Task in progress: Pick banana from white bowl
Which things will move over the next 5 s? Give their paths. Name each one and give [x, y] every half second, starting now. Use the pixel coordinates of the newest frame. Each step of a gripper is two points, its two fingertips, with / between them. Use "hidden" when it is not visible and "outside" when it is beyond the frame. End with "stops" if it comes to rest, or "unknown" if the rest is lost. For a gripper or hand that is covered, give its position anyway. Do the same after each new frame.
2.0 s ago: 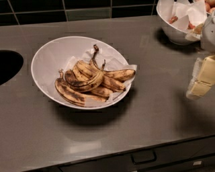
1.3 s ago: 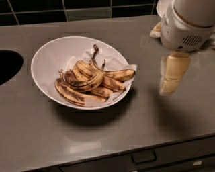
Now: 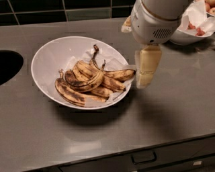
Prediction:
robot gripper: [141, 86]/[124, 30] [133, 85]/[116, 32] [125, 83]/[107, 33] [121, 82]/[100, 31] [120, 83]/[96, 30] [118, 83]/[92, 31] [110, 86]/[84, 35] [101, 88]/[80, 45] [98, 93]/[79, 54] [98, 98]/[79, 58] [99, 99]/[81, 59]

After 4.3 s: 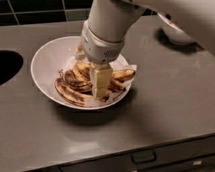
robot gripper: [97, 97]/[79, 58] [98, 98]/[81, 59] [98, 98]/[82, 61] [97, 97]/[84, 63] [98, 97]/[85, 64] [98, 96]/[86, 67] [96, 92]/[87, 71] [95, 90]/[88, 74] [96, 91]/[88, 72] [97, 93]/[88, 71] [95, 92]/[87, 73]

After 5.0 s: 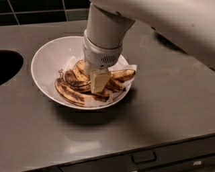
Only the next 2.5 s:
brown-spotted banana: [85, 82] [85, 82] [85, 82] [85, 75] [85, 68] [86, 63]
robot gripper: [95, 92]/[87, 73] [95, 92]/[87, 74] [94, 91]/[87, 77] [93, 84]/[87, 69] [92, 77]/[86, 61] [92, 73]/[86, 56]

